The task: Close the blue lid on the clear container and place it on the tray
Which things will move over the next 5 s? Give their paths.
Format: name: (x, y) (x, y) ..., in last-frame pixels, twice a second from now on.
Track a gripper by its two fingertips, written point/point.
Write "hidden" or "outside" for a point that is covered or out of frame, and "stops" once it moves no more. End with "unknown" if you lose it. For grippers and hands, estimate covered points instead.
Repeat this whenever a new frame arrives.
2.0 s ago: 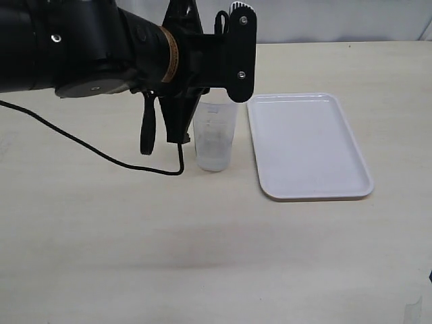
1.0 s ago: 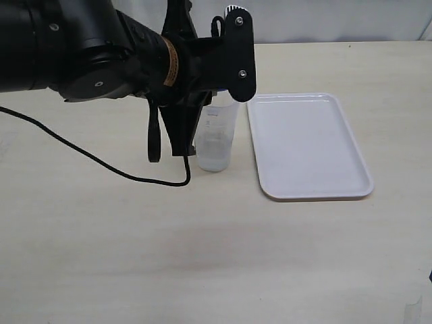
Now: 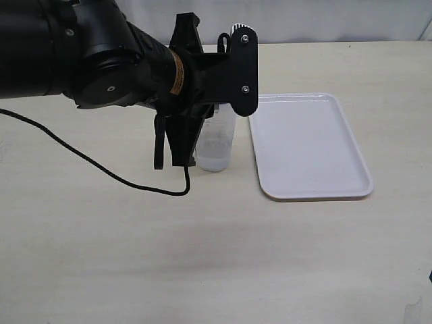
robot's left gripper: (215, 102)/(215, 105) (216, 103)/(216, 105) (217, 107)/(217, 110) (217, 107)/(217, 109) (200, 94)/(197, 141) (199, 68)/(200, 79) (200, 7)/(200, 7) (179, 12)/(179, 12) outside (201, 12)/(201, 12) outside

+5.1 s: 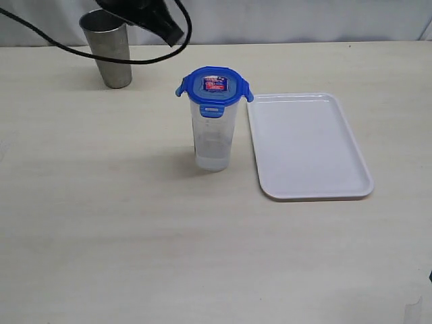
robot's left gripper: (164, 24)/(164, 24) (227, 71)/(227, 71) (229, 82)/(229, 82) (229, 82)/(229, 82) (235, 74)/(235, 74) (234, 77)/(234, 77) (236, 29)/(236, 29) (150, 8)/(150, 8) (151, 39)/(151, 39) (158, 118)/(166, 132) (154, 105)/(181, 145)

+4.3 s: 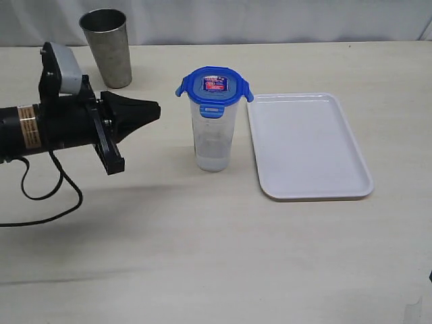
robot's left gripper: (161, 114)/(161, 114) (150, 101)/(178, 140) (166, 116)/(188, 158) (195, 125)/(213, 169) (216, 112)/(235, 157) (217, 108)/(239, 150) (217, 104)/(240, 146) (218, 103)/(241, 145) (219, 106)/(237, 136) stops
robot's right gripper: outside outside outside outside outside outside outside outside outside outside (410, 45)/(411, 45)

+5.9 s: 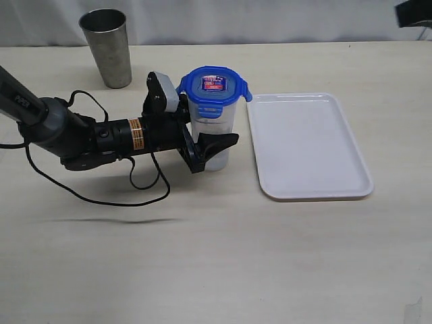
clear plastic container: (213, 125) (213, 125) (213, 125) (213, 125) (212, 124) (209, 120) (206, 118) (205, 117) (205, 117) (209, 121) (212, 125)
robot's left gripper: (221, 110)/(238, 139) (221, 110)/(238, 139) (221, 110)/(238, 139) (221, 110)/(238, 139) (221, 109)/(238, 138) (216, 106)/(234, 133) (216, 106)/(234, 133) (213, 105)/(232, 131) (214, 106)/(232, 132) (218, 109)/(234, 137) (220, 110)/(237, 139)
robot's right gripper: (380, 24)/(402, 17) (238, 77)/(255, 51) (208, 105)/(221, 76) (211, 119)/(220, 90) (217, 119)/(223, 91) (213, 119)/(217, 94) (211, 119)/(215, 95) (209, 115)/(212, 93) (205, 122)/(212, 94) (179, 121)/(193, 100) (184, 93)/(205, 84)

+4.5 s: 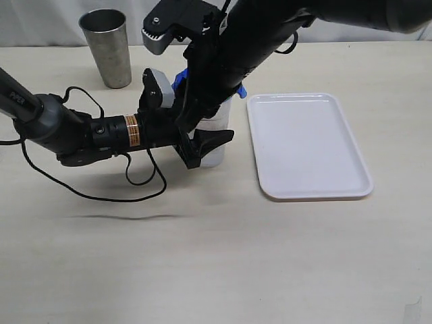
clear plastic container: (209, 121) (212, 125) (213, 126) (213, 125) (212, 125) (207, 123) (206, 131) (205, 140) (205, 150) (204, 151) (203, 153)
blue snap-lock lid: (209, 84) (213, 88) (213, 88) (213, 87) (210, 87) (205, 87) (205, 99) (205, 115) (206, 131) (205, 134) (203, 141)
robot's left gripper: (218, 109)/(234, 137) (220, 110)/(237, 139) (222, 112)/(237, 140) (222, 112)/(237, 140) (222, 112)/(237, 141) (220, 111)/(236, 138) (219, 111)/(235, 139) (222, 129)/(229, 163) (228, 138)/(226, 180) stops
robot's right gripper: (179, 121)/(193, 100) (184, 93)/(205, 84) (224, 70)/(249, 68) (232, 84)/(256, 87) (218, 92)/(240, 97) (205, 96)/(225, 104) (206, 97)/(225, 104) (222, 97)/(247, 96) (216, 96)/(237, 82) (210, 116)/(226, 91) (202, 141)/(215, 119)

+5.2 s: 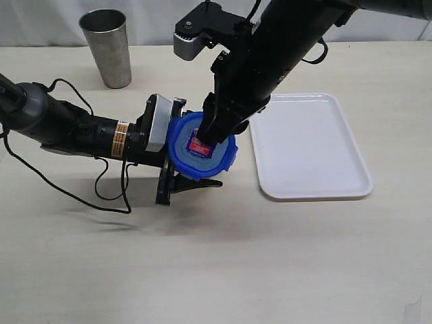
clear plastic container: (202, 155) (203, 147) (203, 139) (203, 135) (203, 131) (203, 127) stops
blue snap-lock lid: (202, 146) (204, 123) (208, 104) (214, 106) (219, 106) (219, 98) stops
robot's left gripper: (229, 141)/(224, 185) (221, 128)/(227, 163) (220, 125)/(228, 158) (219, 128)/(225, 163) (214, 126)/(220, 161) (210, 120)/(219, 153) stops
robot's right gripper: (200, 147)/(212, 128) (215, 102)/(231, 86) (192, 89)/(203, 82) (229, 112)/(231, 110) (235, 117)/(237, 115) (204, 67)/(228, 63) (190, 68)/(214, 62) (186, 81)/(210, 75) (184, 86)/(203, 78) (181, 92)/(198, 82) (179, 86)/(201, 74)

